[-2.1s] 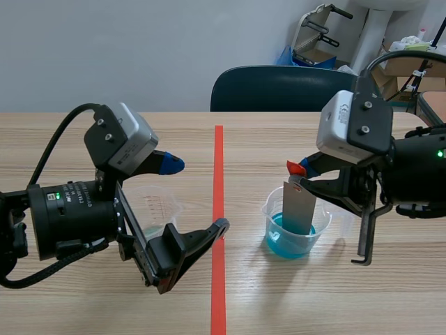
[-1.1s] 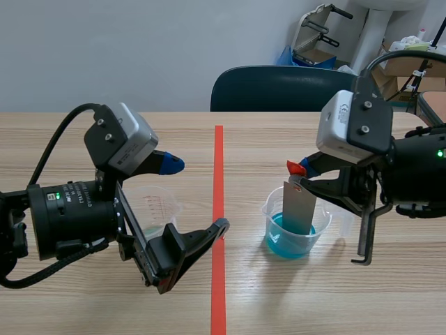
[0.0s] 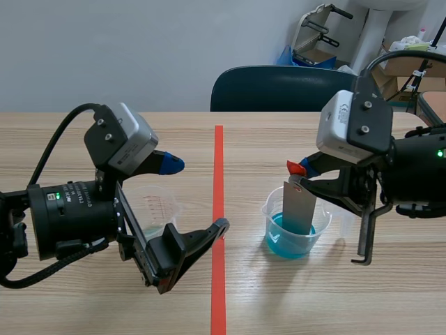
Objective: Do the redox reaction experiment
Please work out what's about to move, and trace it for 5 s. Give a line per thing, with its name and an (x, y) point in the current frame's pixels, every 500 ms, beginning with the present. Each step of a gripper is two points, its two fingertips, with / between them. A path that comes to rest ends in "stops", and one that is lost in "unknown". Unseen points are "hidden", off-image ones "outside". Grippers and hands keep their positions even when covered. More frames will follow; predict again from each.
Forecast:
metal plate with red tab: (298, 203) (298, 203) (298, 203) (299, 203) (301, 199) (301, 183) (301, 168) (300, 151) (302, 133) (308, 120) (307, 121)
robot's right gripper: (295, 177)/(295, 176) (295, 177)/(295, 176) (295, 177)/(295, 176) (295, 178)/(296, 176) (301, 177)/(302, 176) (294, 166)/(295, 164) (296, 142)/(296, 140) (301, 109)/(301, 107) (305, 71)/(306, 69) (308, 62)/(308, 59) (308, 62)/(309, 60)

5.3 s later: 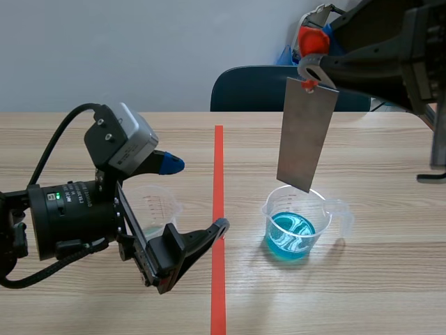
robot's left gripper: (180, 170)/(221, 218) (180, 170)/(221, 218) (180, 170)/(221, 218) (180, 170)/(221, 218) (180, 170)/(221, 218) (180, 170)/(221, 218) (202, 184)/(211, 194) (245, 170)/(245, 170) (234, 167)/(234, 167) (242, 177)/(242, 177) (231, 167)/(231, 167)

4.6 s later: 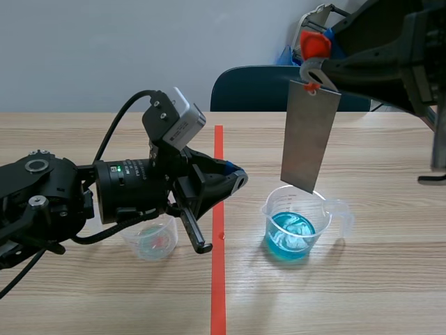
robot's left gripper: (241, 177)/(241, 177) (220, 161)/(220, 161) (154, 186)/(154, 186) (96, 220)/(96, 220) (58, 226)/(115, 247) (35, 217)/(111, 241) stops

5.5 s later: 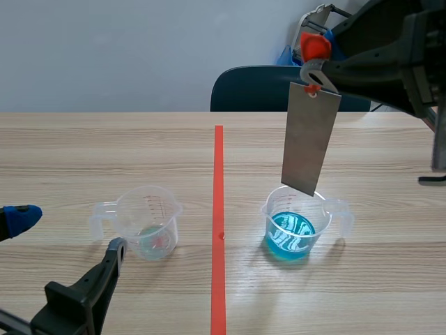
metal plate with red tab: (310, 126) (310, 126) (305, 124) (288, 98) (233, 97) (169, 99) (129, 110) (97, 107) (106, 114) stops
robot's right gripper: (311, 68)/(311, 66) (311, 68)/(311, 66) (307, 65)/(307, 63) (297, 27)/(298, 24) (235, 19)/(235, 17) (149, 22)/(150, 20) (100, 37)/(102, 35) (65, 34)/(67, 32) (75, 47)/(76, 45) stops

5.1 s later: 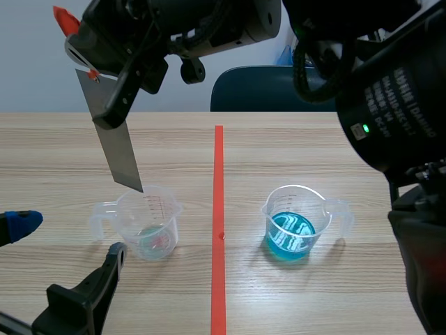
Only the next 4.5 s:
metal plate with red tab: (108, 115) (108, 115) (108, 115) (108, 115) (108, 115) (111, 120) (116, 128) (126, 140) (130, 164) (138, 183)
robot's right gripper: (76, 47)/(77, 45) (76, 47)/(77, 45) (76, 47)/(77, 45) (76, 47)/(77, 45) (76, 47)/(77, 45) (76, 47)/(77, 45) (91, 67)/(92, 65) (96, 86)/(98, 85) (94, 118)/(95, 116) (113, 142)/(113, 140)

